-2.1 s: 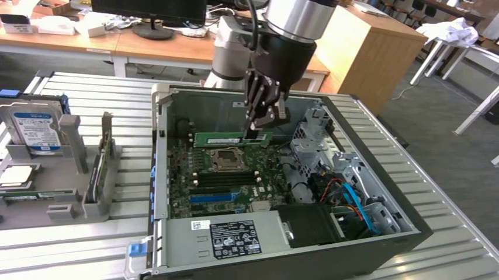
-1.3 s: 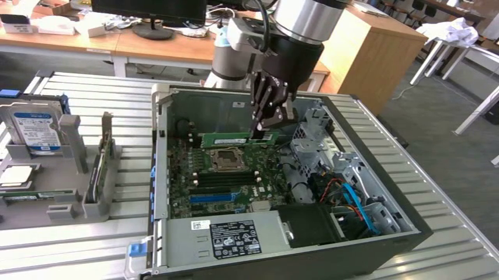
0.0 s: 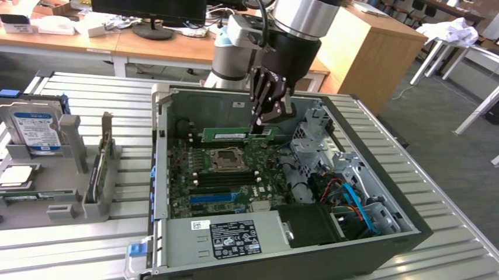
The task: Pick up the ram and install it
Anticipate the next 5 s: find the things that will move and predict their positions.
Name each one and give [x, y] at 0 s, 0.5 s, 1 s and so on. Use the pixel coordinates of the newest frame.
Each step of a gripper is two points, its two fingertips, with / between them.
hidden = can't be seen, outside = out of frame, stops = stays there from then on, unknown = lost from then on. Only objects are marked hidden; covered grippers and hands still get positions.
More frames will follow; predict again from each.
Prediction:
green RAM stick: [238, 135] [237, 132] [236, 129] [235, 125] [234, 122] [234, 120] [234, 119] [236, 119] [237, 119] stops
gripper: [254, 132]/[254, 132] [253, 129]/[253, 130] [252, 126]/[253, 127] [251, 123]/[252, 124] [250, 120]/[251, 120] [250, 117]/[250, 117] [250, 116]/[250, 117] [251, 116]/[251, 117] [252, 117]/[253, 117] stops

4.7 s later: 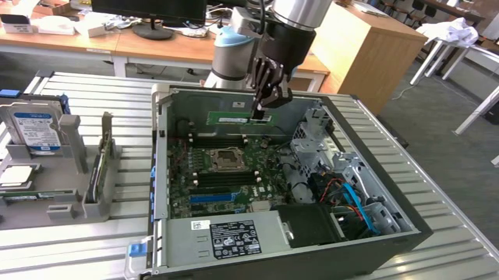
green RAM stick: [239, 118] [240, 118] [241, 118] [241, 119] [240, 121] [240, 123] [239, 126] [239, 130] [238, 133] [237, 137] [237, 139]
gripper: [255, 117]/[255, 117] [256, 117]/[257, 117] [256, 117]/[257, 117] [256, 117]/[257, 118] [256, 118]/[256, 119] [255, 121]/[256, 121] [254, 124]/[255, 125] [253, 127]/[254, 128] [252, 131]/[253, 131] [251, 134]/[252, 135] [251, 137]/[251, 137]

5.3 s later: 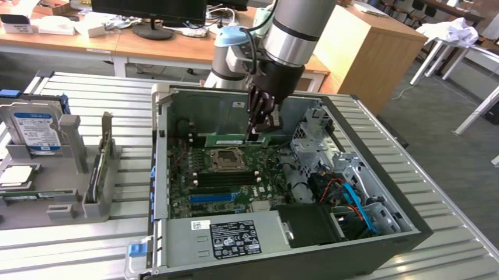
green RAM stick: [236, 141] [236, 144] [235, 146] [235, 149] [234, 151] [233, 153] [233, 155] stops
gripper: [250, 138]/[250, 139] [249, 141]/[249, 142] [248, 144]/[249, 145] [248, 146]/[248, 147] [247, 148]/[247, 149] [247, 150]/[247, 151] [246, 152]/[246, 153] stops

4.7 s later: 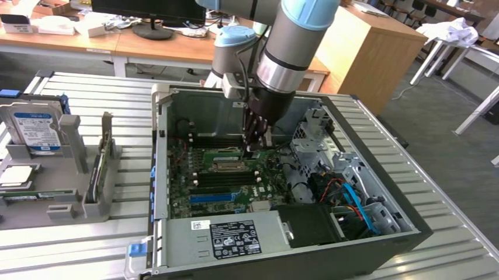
green RAM stick: [232, 158] [232, 159] [232, 160] [231, 161] [231, 163] [230, 164] [230, 166] stops
gripper: [245, 155]/[246, 156] [246, 156]/[246, 157] [246, 157]/[246, 157] [245, 158]/[245, 159] [245, 160]/[245, 161] [244, 162]/[244, 162] [244, 163]/[244, 164] stops

